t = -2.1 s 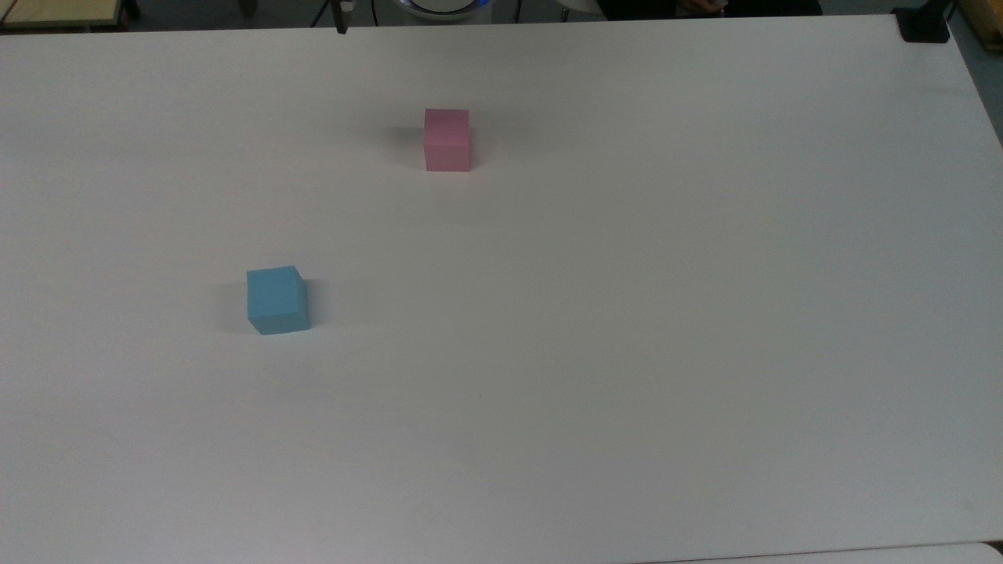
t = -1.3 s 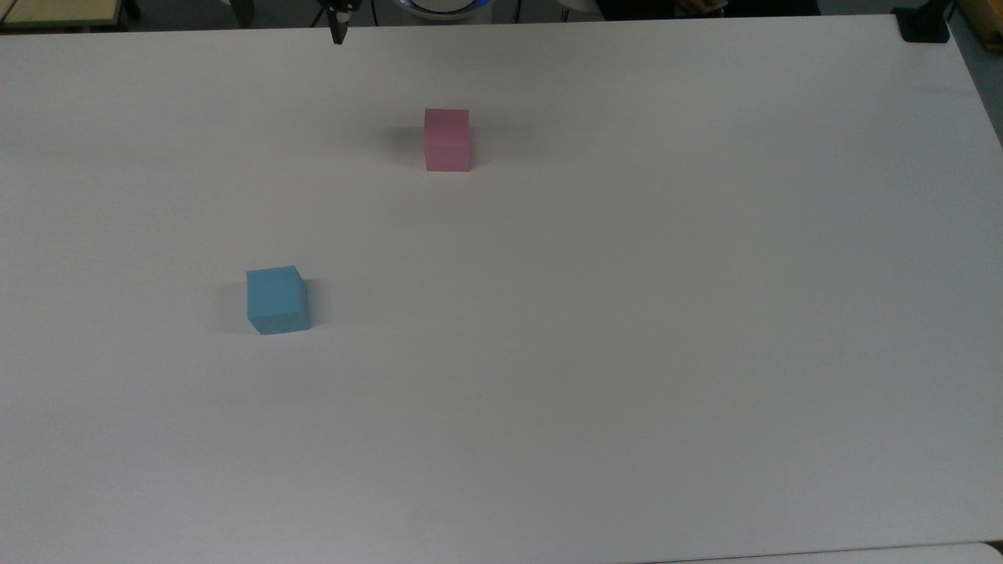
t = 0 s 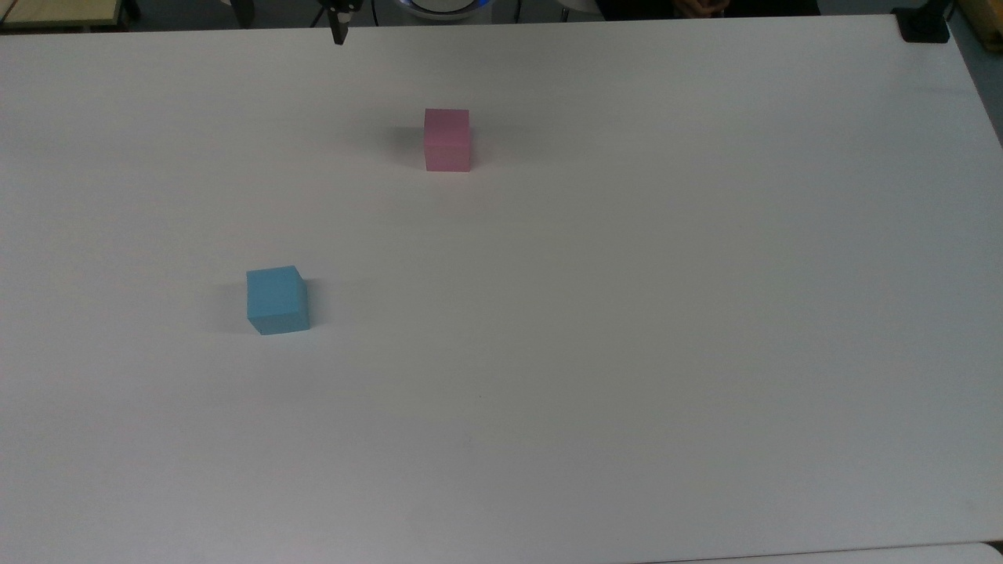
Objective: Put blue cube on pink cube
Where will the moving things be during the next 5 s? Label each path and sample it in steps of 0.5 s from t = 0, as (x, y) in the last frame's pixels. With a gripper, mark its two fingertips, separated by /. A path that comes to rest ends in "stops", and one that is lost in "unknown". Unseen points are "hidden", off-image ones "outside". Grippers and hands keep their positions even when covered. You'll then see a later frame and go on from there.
gripper: (251, 25)/(335, 37) (249, 23)/(334, 35) (246, 13)/(332, 25) (245, 11)/(331, 23) (238, 11)/(326, 18) (240, 15)/(328, 22) (227, 78)/(313, 79) (231, 185)/(307, 178) (237, 257)/(311, 253) (243, 284)/(315, 282) (249, 295)/(310, 294)

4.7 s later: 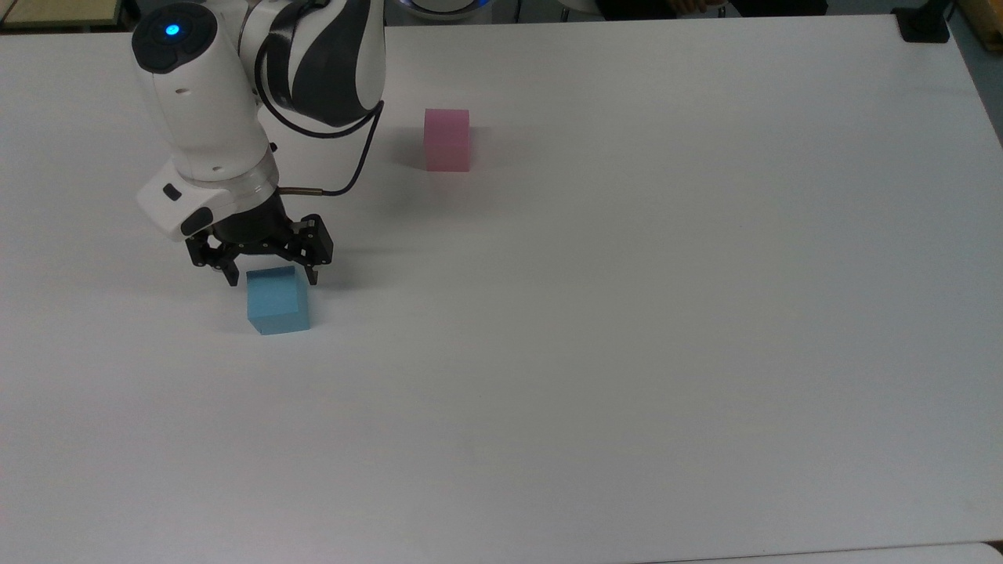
blue cube: (277, 299) (279, 297) (278, 232) (342, 64) (407, 7) (440, 43) (437, 89) (441, 99) (445, 104) stops
gripper: (243, 286)/(314, 284) (258, 299)/(305, 298) (254, 240)/(298, 238) (308, 31)/(355, 21) outside (419, 46)/(462, 38) (415, 87)/(456, 83) (419, 100)/(460, 97) (427, 100)/(467, 96) (422, 106)/(468, 102) (408, 104)/(472, 99)

